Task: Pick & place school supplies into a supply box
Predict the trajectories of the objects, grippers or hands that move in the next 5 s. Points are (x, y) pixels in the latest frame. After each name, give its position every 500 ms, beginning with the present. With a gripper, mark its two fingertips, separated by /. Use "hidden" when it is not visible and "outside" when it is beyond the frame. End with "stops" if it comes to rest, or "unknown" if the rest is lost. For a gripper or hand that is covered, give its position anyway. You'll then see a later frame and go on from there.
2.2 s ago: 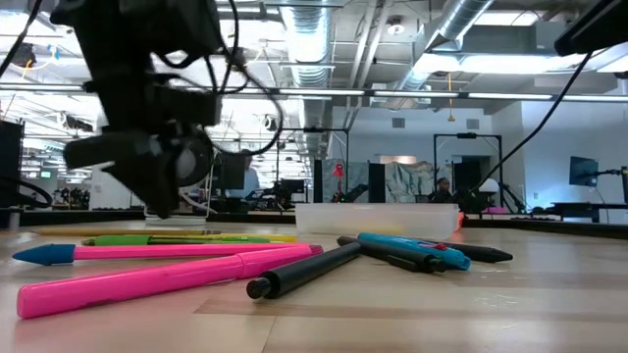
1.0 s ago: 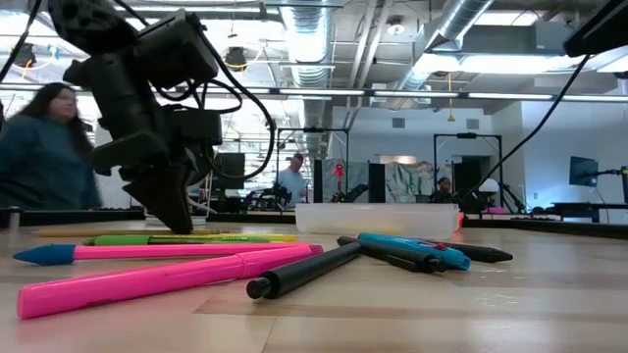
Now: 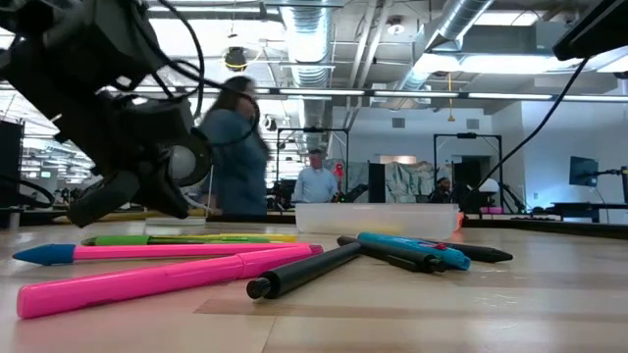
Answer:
yellow wooden pencil: (134, 216) (181, 174) (236, 146) (280, 148) (318, 161) (356, 173) (371, 183) (375, 227) stops
robot's left gripper: (186, 214)/(186, 214) (225, 166)/(225, 166) (277, 130)/(277, 130) (321, 137)/(321, 137) (385, 140)/(385, 140) (411, 157)/(411, 157) (406, 168)/(406, 169) (402, 170)/(407, 179) (410, 148)/(410, 162) (320, 159)/(309, 176) (212, 49)/(207, 71)
robot's right gripper: (577, 52)/(561, 55) (574, 53)/(559, 56) (574, 53)/(559, 56) (570, 55)/(555, 57) (570, 56)/(555, 58) (579, 64)/(563, 65) (579, 63)/(563, 65) (579, 63)/(563, 65) (535, 71)/(525, 72) (514, 56)/(503, 62) (432, 70)/(431, 75)

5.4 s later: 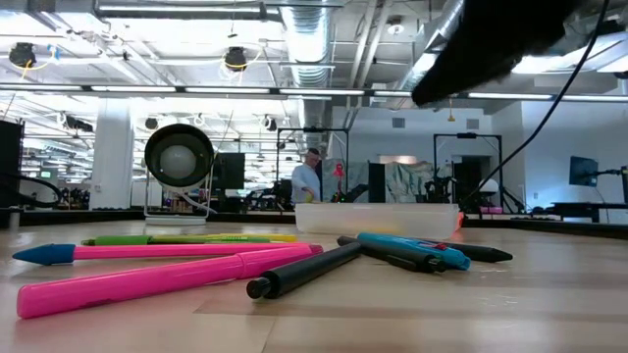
robot's left gripper: outside outside outside outside outside outside outside (295, 28)/outside (230, 119)/(215, 116) (190, 101)/(181, 97) (164, 98)/(155, 95)
robot's right gripper: (414, 100)/(415, 104) (419, 132)/(419, 134) (425, 129)/(423, 131) (428, 135)/(426, 136) (443, 134)/(439, 134) (442, 131)/(439, 132) (445, 129)/(442, 130) (453, 127)/(449, 129) (453, 128)/(449, 130) (418, 190)/(419, 190) (398, 205)/(401, 205)

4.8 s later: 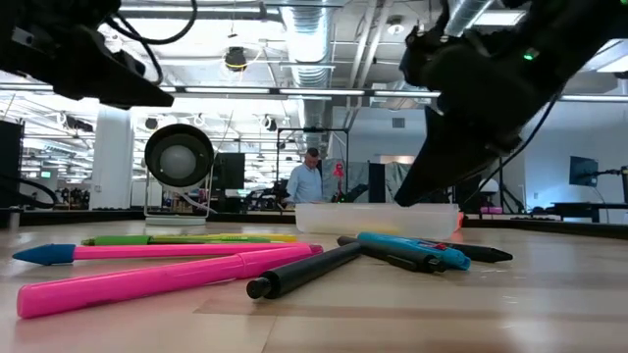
black pen: (448, 249) (448, 249) (447, 250) (456, 248) (465, 246) (484, 246) (511, 247) (565, 245) (583, 231) (528, 181) (450, 173)
robot's left gripper: (172, 99)/(165, 96) (156, 93)/(147, 89) (157, 89)/(147, 85) (156, 89)/(146, 85) (155, 90)/(145, 86) stops
robot's right gripper: (398, 202)/(402, 202) (414, 231)/(417, 230) (419, 239)/(423, 238) (441, 252)/(444, 250) (485, 276)/(484, 272) (508, 278)/(507, 277) (537, 276)/(536, 276) (594, 251)/(593, 251) (626, 235)/(626, 234) (528, 182)/(528, 181) (421, 169)/(421, 169)

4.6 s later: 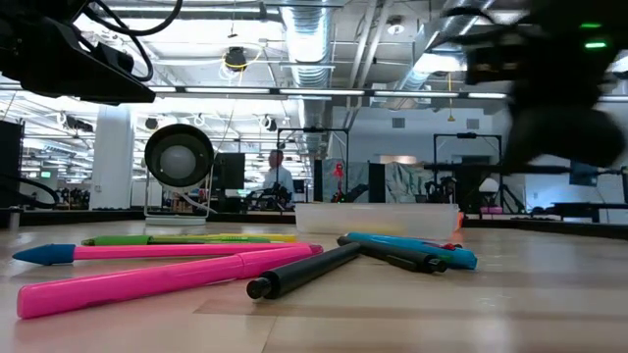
black pen: (513, 170) (435, 174) (385, 195) (381, 226) stops
robot's left gripper: (153, 95)/(142, 92) (154, 93)/(143, 90) (153, 93)/(143, 90) (154, 93)/(143, 89) (142, 92)/(126, 86) (180, 108)/(167, 107) (213, 168)/(204, 170) (224, 197)/(216, 200) (233, 222)/(225, 227) (229, 241)/(221, 245) (225, 247)/(219, 250)
robot's right gripper: (503, 172)/(503, 172) (409, 172)/(409, 172) (384, 183)/(385, 180) (375, 182)/(380, 174) (354, 150)/(357, 142) (367, 114)/(371, 107) (385, 100)/(387, 95) (413, 89)/(414, 85) (421, 83)/(421, 80) (425, 83)/(425, 80) (459, 96)/(456, 92)

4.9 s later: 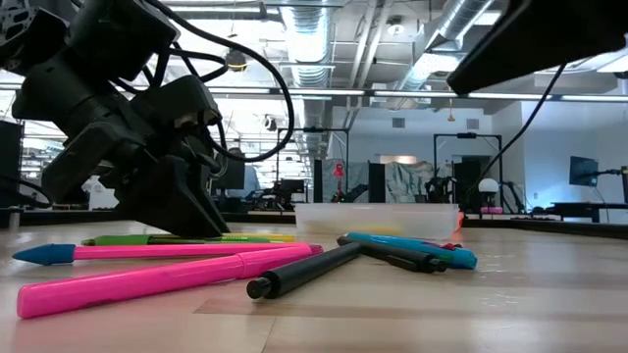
yellow pen: (225, 237) (223, 236) (237, 224) (274, 197) (317, 163) (345, 154) (369, 176) (374, 206) (361, 229) stops
robot's left gripper: (226, 246)/(219, 250) (215, 258)/(214, 258) (231, 244)/(230, 245) (281, 201)/(281, 202) (328, 157)/(329, 158) (349, 147)/(349, 147) (377, 179)/(378, 180) (387, 188)/(391, 193) (396, 118)/(399, 119) (307, 51)/(285, 37) (194, 100)/(164, 92)
robot's right gripper: (455, 91)/(451, 88) (496, 80)/(488, 80) (585, 48)/(561, 57) outside/(600, 65) outside outside (624, 80)/(594, 84) outside/(612, 84) (530, 91)/(521, 93) (423, 131)/(429, 135) (383, 170)/(393, 174)

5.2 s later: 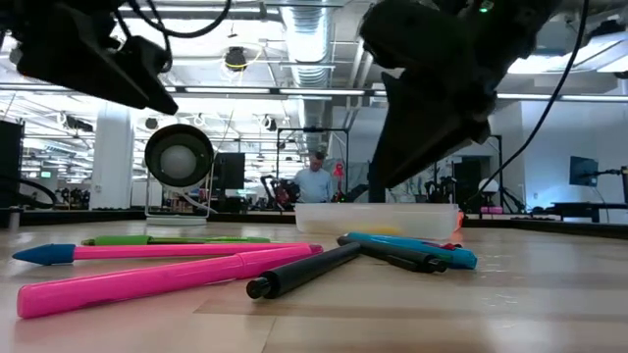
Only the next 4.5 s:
blue multicolor pen: (411, 249) (431, 248) (436, 247) (460, 246) (487, 239) (459, 211) (431, 182) (405, 176) (390, 180) (393, 206)
robot's left gripper: (176, 109)/(149, 104) (162, 96)/(132, 90) (165, 92)/(137, 85) (166, 92)/(139, 85) (169, 92)/(144, 86) (169, 92)/(144, 87) (167, 95)/(143, 91) (167, 97)/(142, 92) (162, 107)/(137, 104) (161, 108)/(137, 104)
robot's right gripper: (376, 181)/(386, 184) (388, 249)/(399, 248) (416, 270)/(423, 266) (461, 277)/(462, 274) (483, 263)/(483, 260) (474, 224)/(475, 221) (424, 180)/(425, 178) (398, 182)/(399, 179) (376, 185)/(379, 183) (372, 188)/(380, 180)

